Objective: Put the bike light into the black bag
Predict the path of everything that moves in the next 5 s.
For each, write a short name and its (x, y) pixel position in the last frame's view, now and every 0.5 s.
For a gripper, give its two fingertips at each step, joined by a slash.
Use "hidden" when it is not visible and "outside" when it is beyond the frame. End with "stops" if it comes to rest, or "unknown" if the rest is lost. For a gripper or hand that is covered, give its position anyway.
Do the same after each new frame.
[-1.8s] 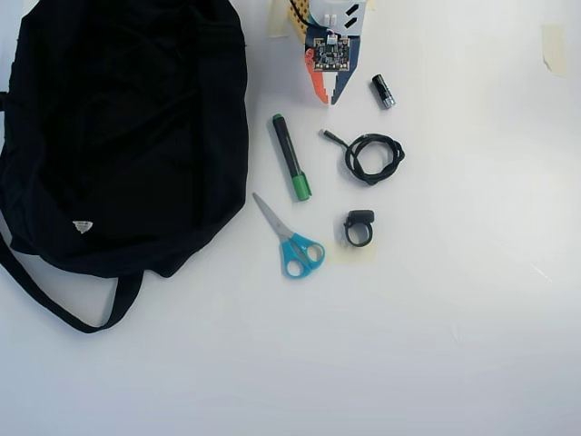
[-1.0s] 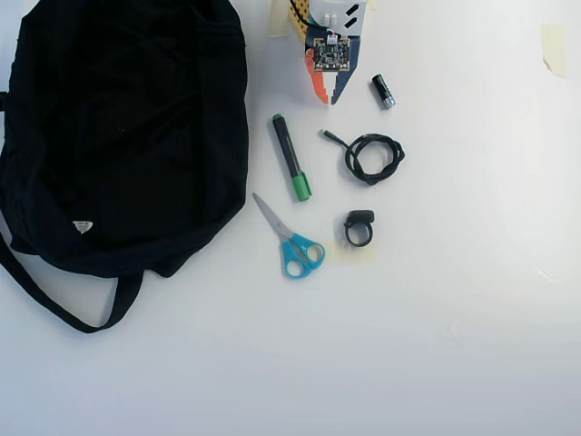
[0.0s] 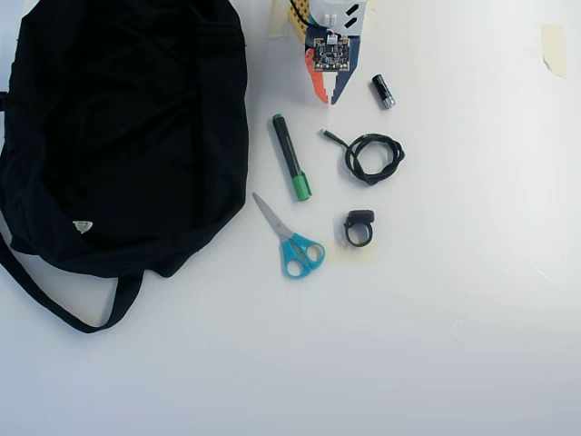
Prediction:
gripper: (332, 99)/(332, 99) (335, 103)/(335, 103) (368, 136)/(368, 136) (379, 213)/(379, 213) (353, 258)/(352, 258) (348, 261)/(348, 261) (347, 262)/(346, 262) (349, 260)/(349, 260) (380, 211)/(380, 211) (391, 193)/(391, 193) (389, 216)/(389, 216)

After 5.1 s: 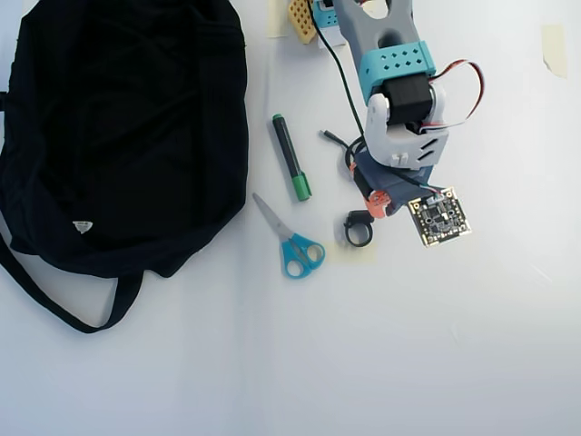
gripper: (389, 220)/(389, 220) (374, 226)/(374, 227) (360, 228)/(353, 237) (370, 239)/(358, 258) (375, 238)/(364, 257) (373, 237)/(362, 256) (359, 238)/(347, 257) (366, 236)/(355, 254) (363, 232)/(353, 248) (363, 231)/(362, 231) (365, 222)/(365, 222)

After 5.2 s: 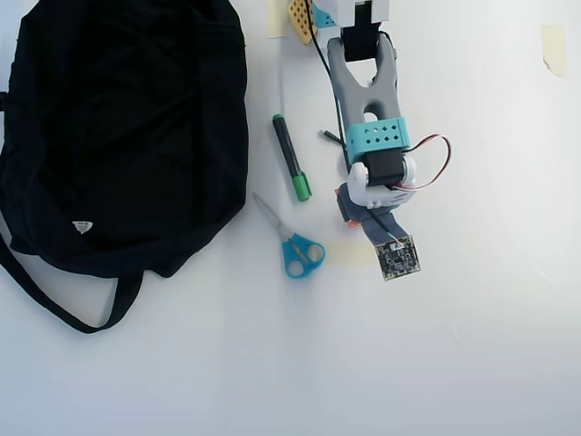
black bike light with ring strap: hidden hidden hidden hidden hidden (337, 96) (275, 83) (180, 69) (137, 69) (136, 74) (136, 74)
gripper: (367, 221)/(367, 221) (372, 218)/(372, 218) (374, 217)/(374, 217) (367, 178)/(367, 178) (350, 141)/(350, 141) (336, 112)/(335, 112) (259, 94)/(259, 94) (168, 69)/(168, 69) (121, 69)/(101, 57) (244, 127)/(239, 127) (340, 82)/(340, 82)

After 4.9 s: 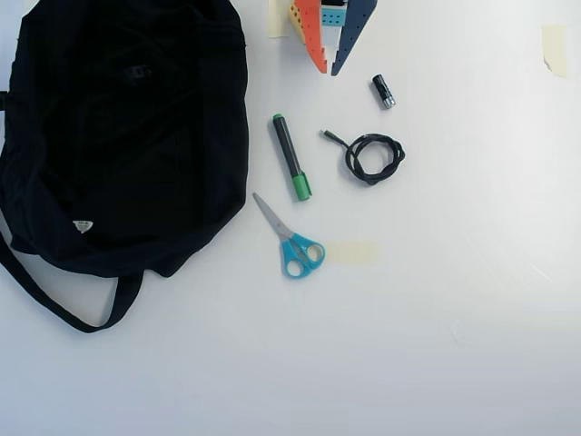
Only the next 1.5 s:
gripper: (329, 86)/(329, 86) (349, 101)/(349, 101) (338, 102)/(338, 102) (337, 99)/(337, 99)

